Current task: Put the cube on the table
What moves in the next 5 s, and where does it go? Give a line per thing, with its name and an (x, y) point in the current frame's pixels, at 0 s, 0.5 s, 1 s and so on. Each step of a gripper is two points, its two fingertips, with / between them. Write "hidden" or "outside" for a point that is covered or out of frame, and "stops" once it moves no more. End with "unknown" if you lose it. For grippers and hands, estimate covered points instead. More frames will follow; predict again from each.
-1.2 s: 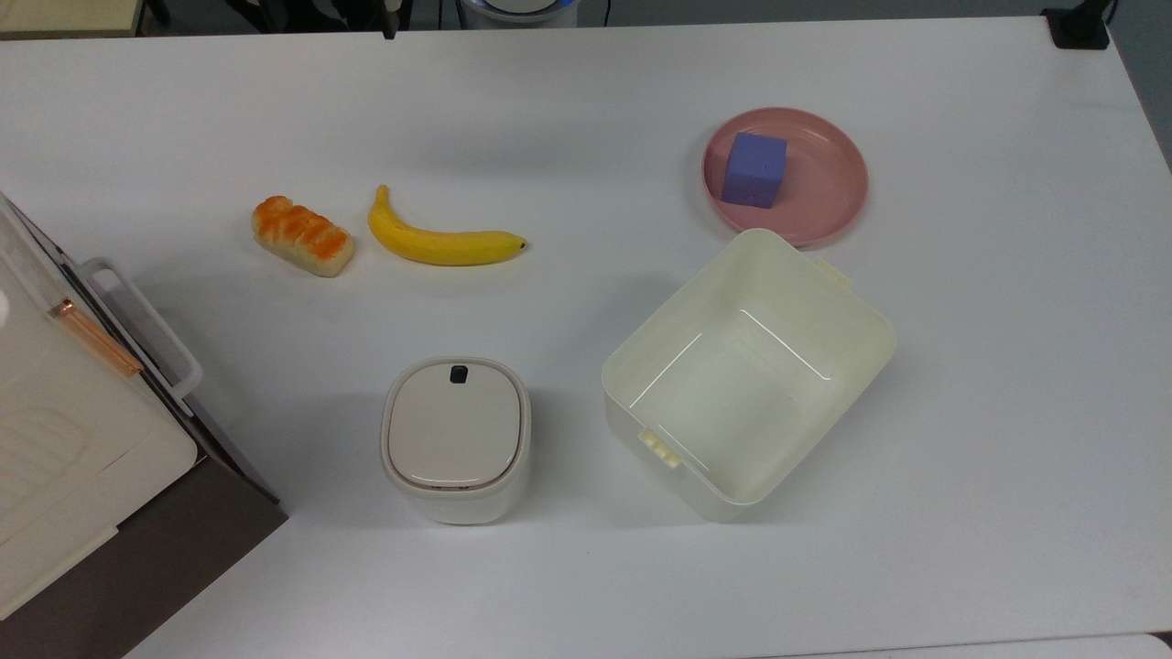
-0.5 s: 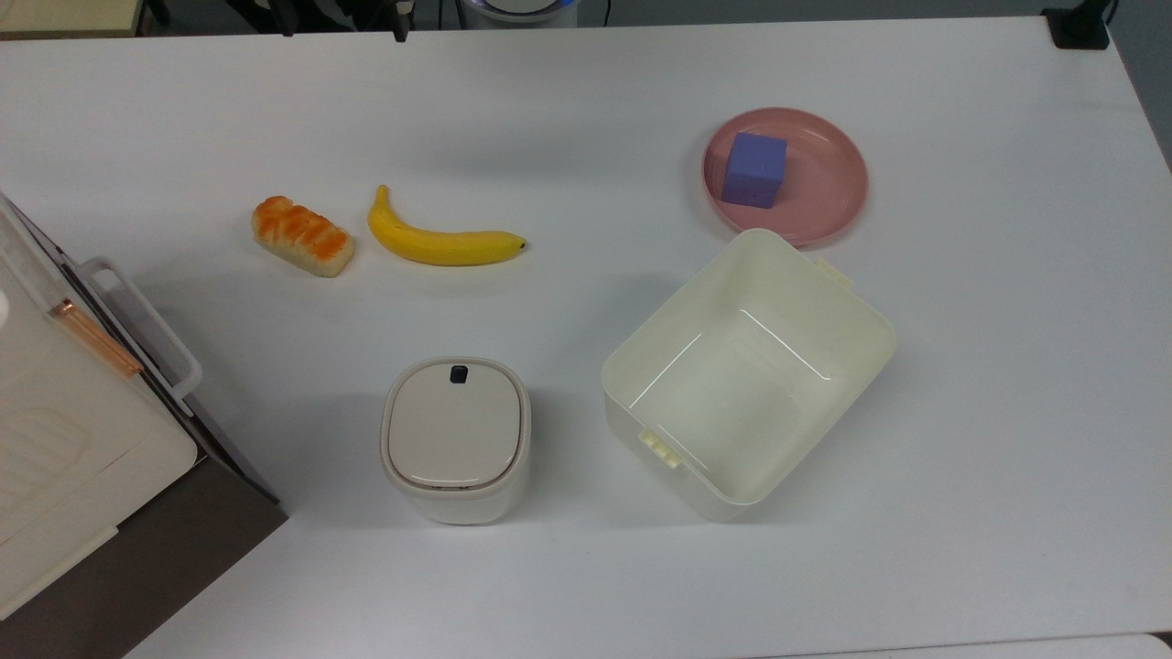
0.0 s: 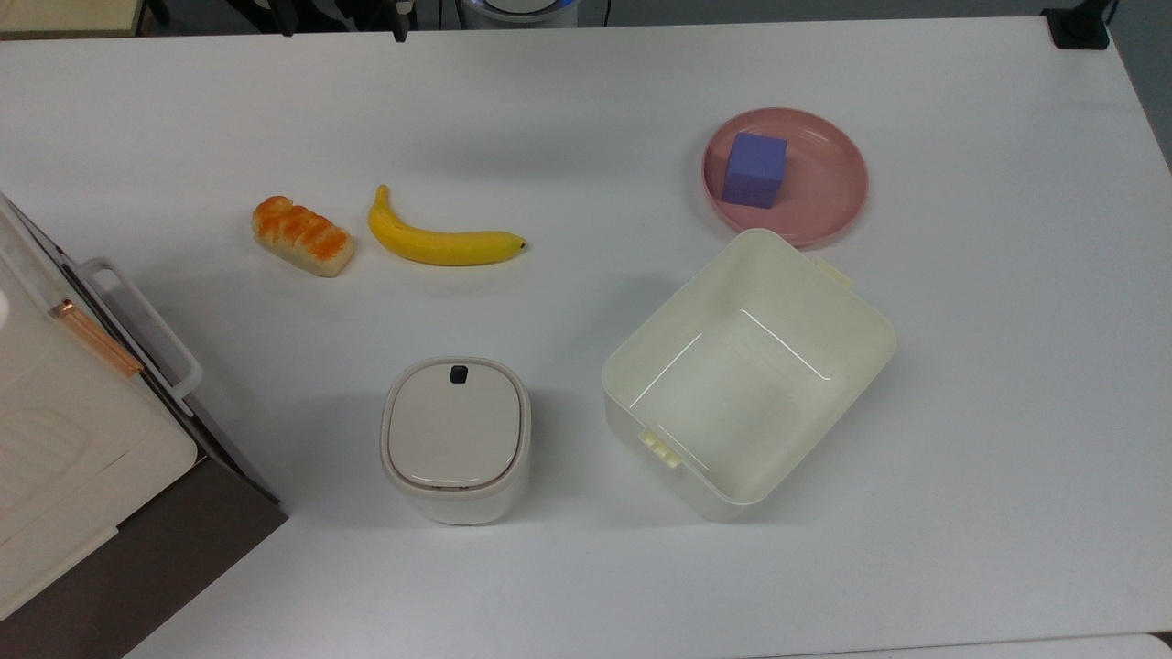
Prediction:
purple cube: (755, 170) (755, 170) (755, 170) (755, 170) (755, 170) (755, 170) (755, 170) (750, 170) (733, 170) (731, 174) (676, 177)
gripper: (293, 33)/(396, 39) (371, 65)/(472, 64) (510, 121)/(605, 120) (639, 119)/(727, 129) (725, 106)/(804, 126) (735, 107)/(805, 127) (726, 131)/(793, 151) (712, 144)/(777, 166) (709, 164)/(751, 178) (715, 159)/(758, 174) (651, 166)/(696, 188)

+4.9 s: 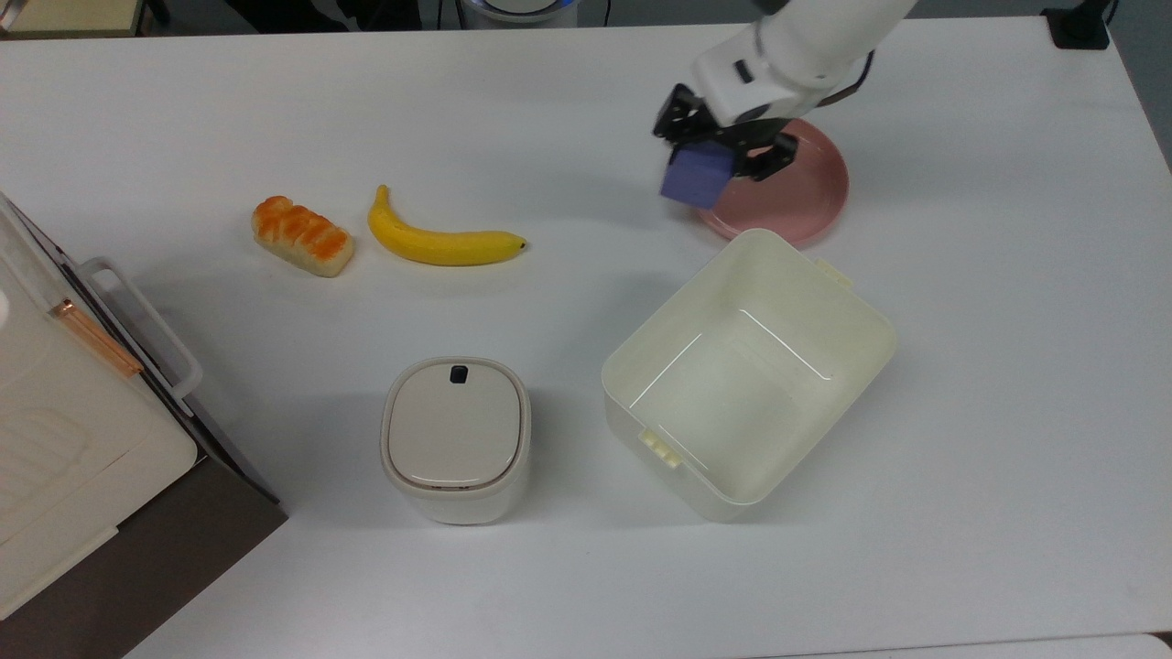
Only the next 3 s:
purple cube: (700, 172) (580, 198) (559, 218) stops
gripper: (671, 161)/(716, 181) (560, 180)/(601, 208) (533, 158)/(595, 203) (519, 159)/(583, 204) (399, 99)/(484, 143) (264, 3)/(355, 35) outside

